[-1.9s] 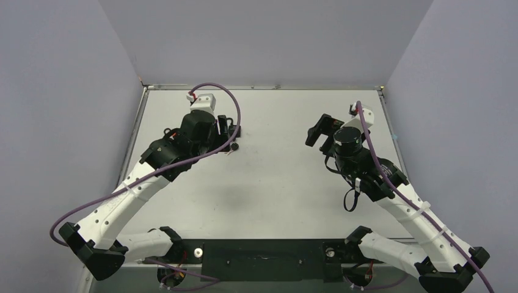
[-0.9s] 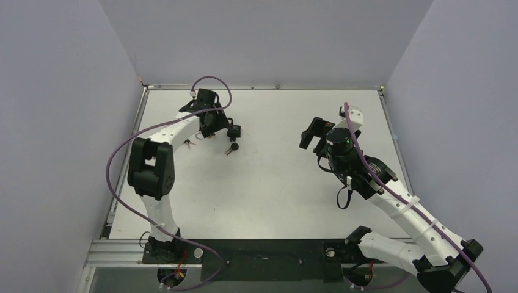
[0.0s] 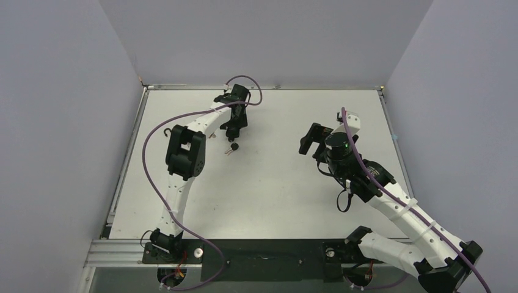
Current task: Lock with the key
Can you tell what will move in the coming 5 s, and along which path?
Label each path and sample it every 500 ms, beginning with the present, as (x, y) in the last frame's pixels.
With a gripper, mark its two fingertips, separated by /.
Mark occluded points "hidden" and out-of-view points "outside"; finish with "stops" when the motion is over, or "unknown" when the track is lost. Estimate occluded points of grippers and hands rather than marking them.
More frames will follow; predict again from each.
black padlock: (233, 129) (236, 134) (248, 154) (260, 161) (267, 161) (269, 160) (284, 150) (300, 136) (287, 137) (279, 132) (276, 129)
black-headed key bunch: (233, 147) (236, 152) (248, 171) (261, 177) (269, 177) (272, 176) (287, 168) (305, 157) (305, 158) (300, 152) (297, 149)
robot's left gripper: (227, 129)/(239, 128) (229, 132)/(239, 131) (243, 157)/(251, 150) (259, 168)/(266, 159) (265, 163)/(270, 154) (268, 163)/(273, 153) (272, 150)/(279, 142) (258, 124)/(268, 127) (248, 129)/(256, 144) (247, 133)/(258, 153) (241, 118)/(256, 137)
robot's right gripper: (303, 139)/(326, 147) (302, 141)/(325, 149) (279, 157)/(299, 161) (267, 156)/(284, 160) (266, 160)/(279, 164) (269, 159)/(273, 161) (278, 150)/(283, 151) (305, 138)/(309, 140) (289, 137)/(292, 136) (286, 126)/(289, 127) (281, 124)/(283, 125)

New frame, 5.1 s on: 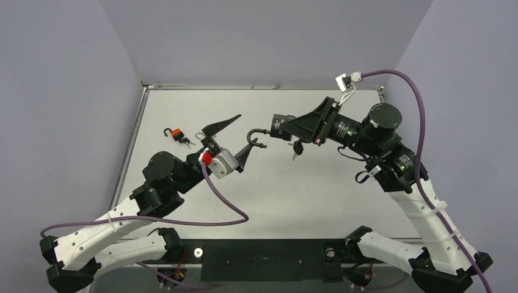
black padlock: (275, 128) (275, 129) (275, 130) (274, 131) (274, 132) (274, 133) (274, 134) (274, 135) stops
robot's left gripper: (242, 117)/(256, 136) (254, 130)/(262, 143) (260, 140)/(264, 151) (257, 143)/(261, 153) (251, 126)/(252, 130) (251, 138)/(248, 141) (256, 146)/(253, 147) (258, 151)/(256, 152) (261, 156)/(260, 156) (257, 159)/(256, 159) (258, 165)/(258, 166)
robot's right gripper: (281, 125)/(283, 125) (281, 135)/(283, 135) (290, 157)/(291, 154) (291, 170)/(291, 166) (291, 169)/(291, 164) (289, 161)/(290, 157) (285, 158)/(286, 153) (283, 155)/(284, 150) (283, 153)/(285, 148) (280, 154)/(281, 150) (275, 153)/(276, 149)

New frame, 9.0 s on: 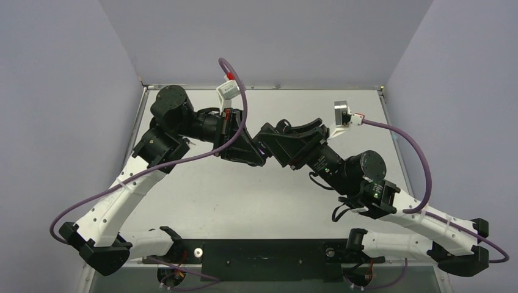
robot's left gripper: (265, 159)/(265, 160) (273, 137)/(272, 139) (260, 131)/(260, 136) (261, 132)/(262, 139) (272, 135)/(272, 139) (274, 135)/(274, 135) (276, 134)/(276, 134) (274, 132)/(274, 132) (275, 135)/(275, 135) (274, 125)/(274, 126) (292, 139)/(292, 140)
robot's right gripper: (253, 139)/(255, 136) (276, 148)/(279, 147) (295, 138)/(298, 138) (300, 128)/(301, 128) (296, 127)/(296, 128) (294, 129)/(294, 128) (291, 128)/(292, 127) (286, 124)/(287, 122) (281, 124)/(282, 122) (275, 128)/(276, 126) (246, 166)/(249, 164)

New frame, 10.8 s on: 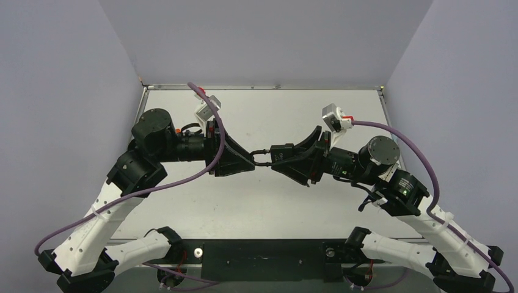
black padlock: (276, 155) (275, 153) (275, 152) (274, 150) (274, 149) (273, 147) (273, 146) (272, 145) (272, 143) stops
robot's left gripper: (254, 159)/(256, 164) (258, 154)/(258, 158) (257, 150)/(257, 153) (257, 150)/(257, 150) (252, 145)/(252, 146) (249, 146)/(249, 146) (252, 135)/(252, 136) (255, 128)/(255, 128) (254, 122)/(254, 122) stops
robot's right gripper: (272, 163)/(274, 158) (276, 160)/(277, 155) (274, 158)/(275, 153) (272, 156)/(273, 151) (273, 149)/(275, 142) (275, 144)/(276, 138) (271, 147)/(277, 135) (281, 153)/(285, 135) (266, 154)/(273, 139) stops

